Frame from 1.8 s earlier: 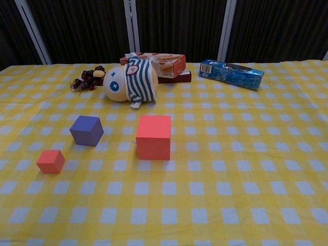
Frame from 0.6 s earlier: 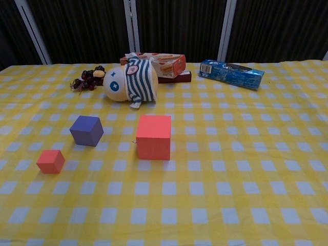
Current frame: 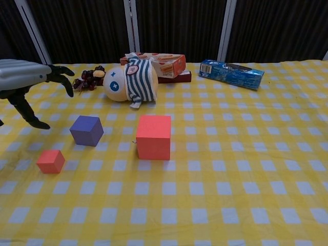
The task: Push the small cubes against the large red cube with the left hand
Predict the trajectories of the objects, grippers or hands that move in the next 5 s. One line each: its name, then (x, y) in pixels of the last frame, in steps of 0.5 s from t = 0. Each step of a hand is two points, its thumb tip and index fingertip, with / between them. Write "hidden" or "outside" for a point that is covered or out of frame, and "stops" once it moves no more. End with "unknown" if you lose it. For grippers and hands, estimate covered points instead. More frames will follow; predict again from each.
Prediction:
purple cube: (87, 131) (87, 131) (88, 131) (96, 131) (112, 132) (124, 135) (128, 137) (130, 139) stops
left robot hand: (49, 128)/(72, 96) (60, 136)/(82, 108) (73, 136)/(88, 113) (88, 135)/(99, 116) (105, 137)/(114, 118) (118, 140)/(126, 121) (122, 142)/(129, 122) (117, 152)/(131, 118) (79, 149)/(94, 115) (41, 157)/(56, 127) (36, 168)/(47, 146)

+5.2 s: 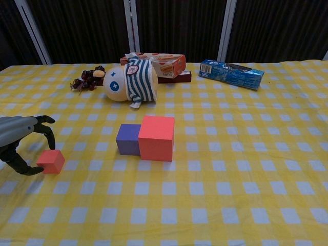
purple cube: (130, 139) (130, 139) (130, 139) (130, 139) (130, 139) (130, 139) (131, 140) (131, 140) (131, 140) (134, 140) (137, 140)
small red cube: (51, 161) (54, 162) (81, 138) (104, 134) (108, 137) (113, 140) (113, 142) (113, 142) (114, 142) (116, 142) (119, 142)
large red cube: (157, 138) (157, 138) (157, 138) (157, 138) (157, 138) (157, 138) (157, 138) (157, 138) (157, 138) (160, 138) (163, 139)
left robot hand: (43, 169)/(53, 149) (50, 167)/(57, 151) (77, 142)/(84, 127) (101, 138)/(108, 124) (105, 141)/(112, 127) (111, 144)/(117, 130) (108, 152)/(122, 119) (79, 130)/(97, 117) (80, 145)/(97, 135) (90, 148)/(106, 137) (82, 141)/(99, 129)

